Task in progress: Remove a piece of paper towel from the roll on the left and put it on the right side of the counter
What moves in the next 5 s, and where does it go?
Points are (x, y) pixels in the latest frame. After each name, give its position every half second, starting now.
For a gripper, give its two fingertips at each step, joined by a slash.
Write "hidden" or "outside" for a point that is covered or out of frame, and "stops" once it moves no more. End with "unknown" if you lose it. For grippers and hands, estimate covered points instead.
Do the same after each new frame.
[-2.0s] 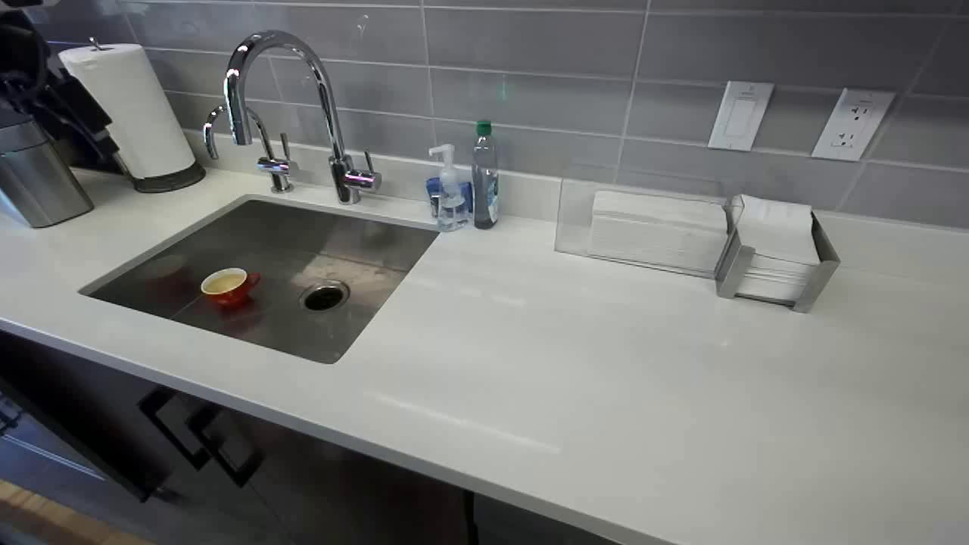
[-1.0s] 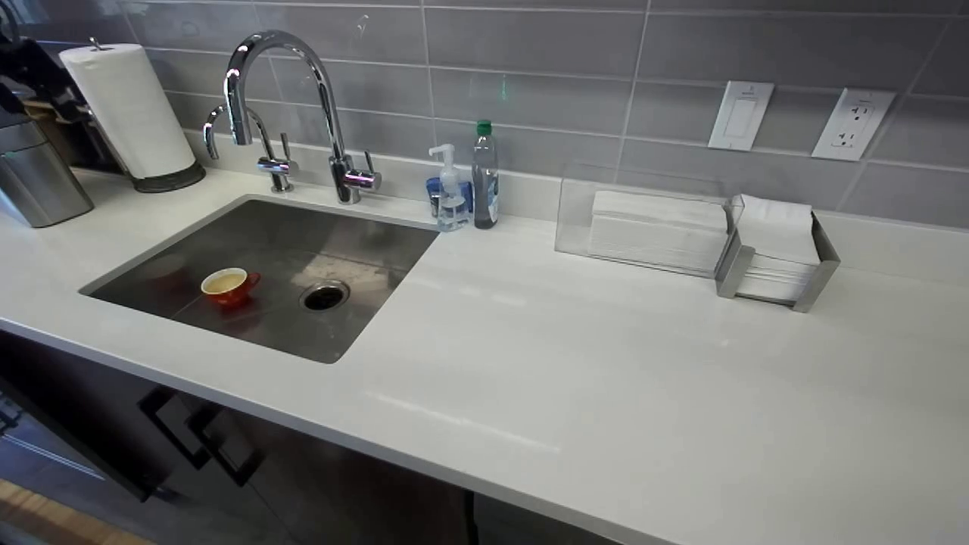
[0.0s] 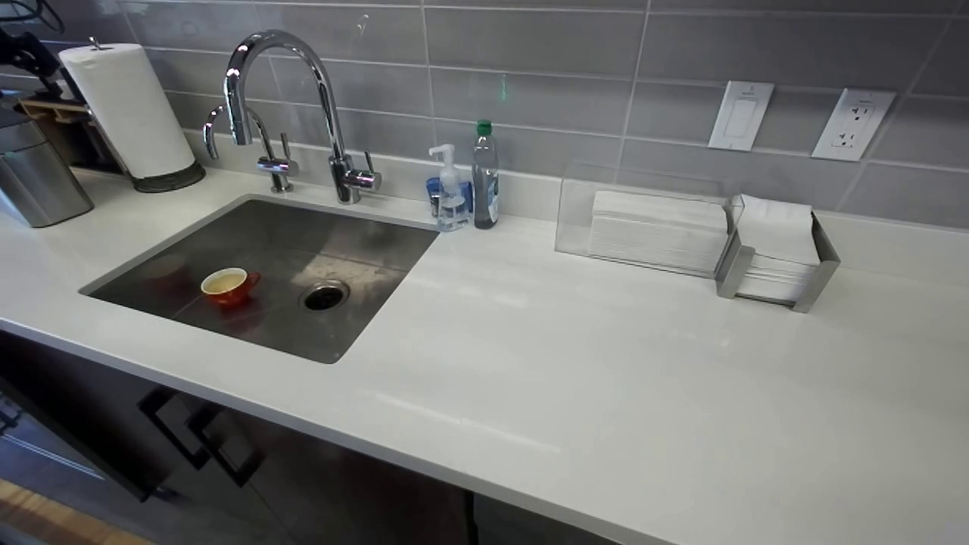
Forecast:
gripper: (58, 94)/(3, 97) (71, 95)/(18, 100) (97, 86)/(47, 92) (101, 89)/(51, 91) (95, 88)/(46, 88) (83, 92)/(40, 91) (69, 93)/(27, 93) (63, 83)/(28, 84) (71, 92)/(56, 93) (61, 93)/(61, 93) (55, 91)/(54, 91)

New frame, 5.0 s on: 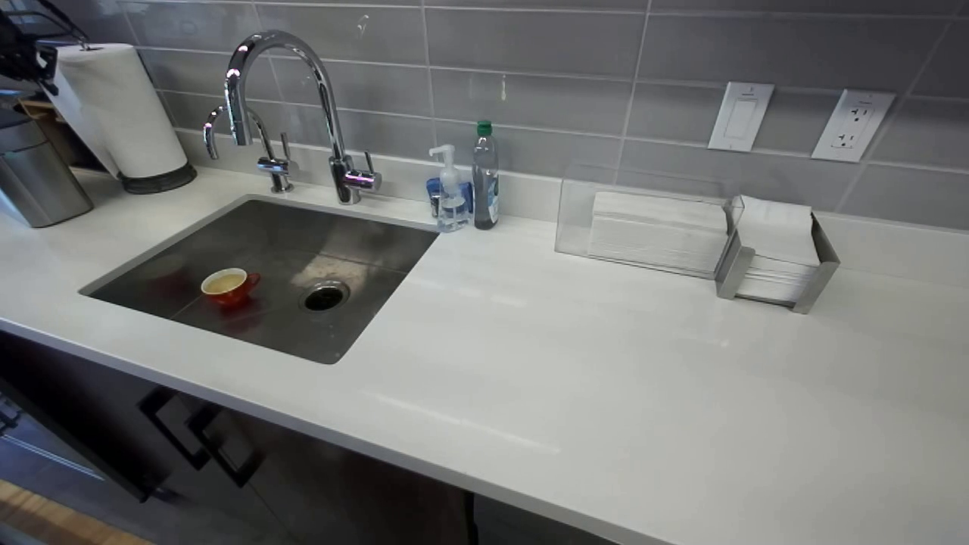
white paper towel sheet: (103, 117) (102, 117) (102, 117) (104, 120) (109, 125) (117, 134) (123, 142) (125, 148) (123, 158) (128, 166) (133, 168)
paper towel roll on holder: (126, 118) (123, 119) (119, 120) (114, 121) (112, 121) (110, 122) (107, 123) (104, 124) (96, 123) stops
gripper: (55, 91)/(54, 91) (51, 88)/(50, 88) (60, 99)/(60, 99) (71, 111)/(70, 111) (82, 128)/(82, 128) (96, 162)/(96, 162) (115, 187)/(114, 187) (131, 192)/(130, 192) (147, 208)/(146, 208) (163, 214)/(162, 214) (161, 199)/(160, 199)

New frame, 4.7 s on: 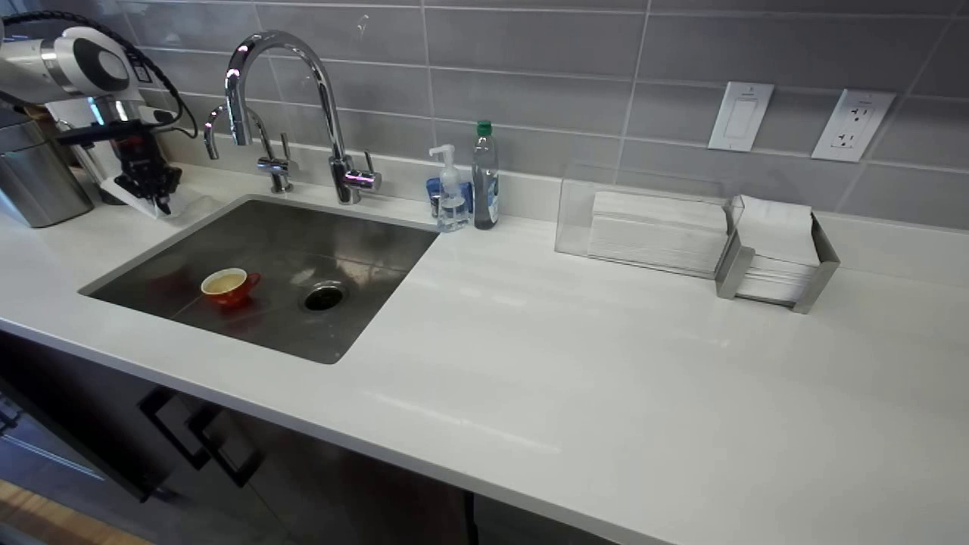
white paper towel sheet: (130, 170) (134, 167) (138, 165) (147, 165) (177, 174) (207, 183) (239, 197) (271, 217) (289, 197) (369, 177) (441, 184)
gripper: (167, 214)/(167, 214) (150, 187)/(149, 187) (119, 164)/(118, 164) (108, 143)/(108, 143) (127, 127)/(127, 127) (167, 142)/(167, 142) (225, 179)/(224, 178) (228, 183)/(227, 183) (252, 169)/(252, 169) (338, 148)/(337, 148) (422, 151)/(422, 151)

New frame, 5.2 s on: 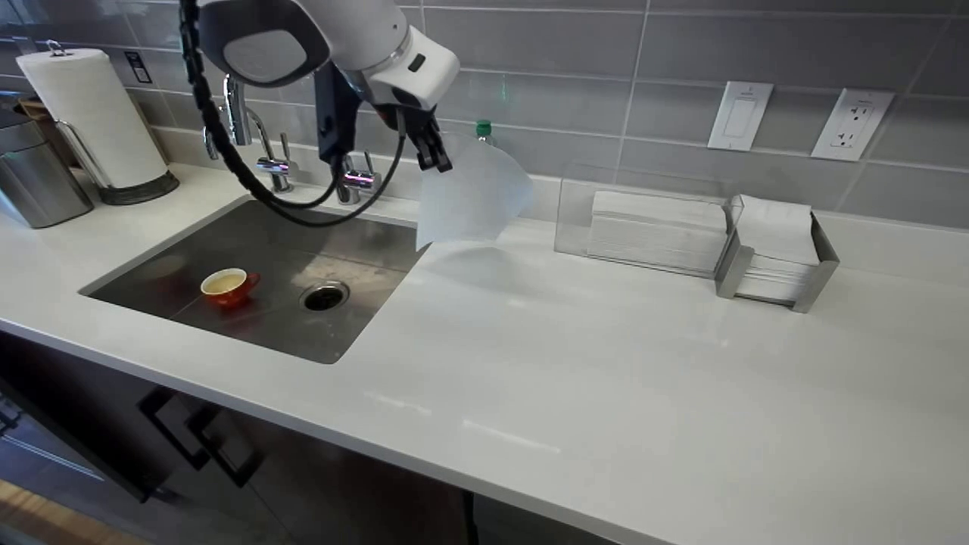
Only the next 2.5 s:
white paper towel sheet: (469, 191) (493, 239) (513, 259) (532, 277) stops
gripper: (446, 170)/(446, 170) (472, 253)/(472, 252) (502, 293)/(502, 287) (531, 304)/(525, 273) (522, 299)/(504, 265) (453, 261)/(427, 239)

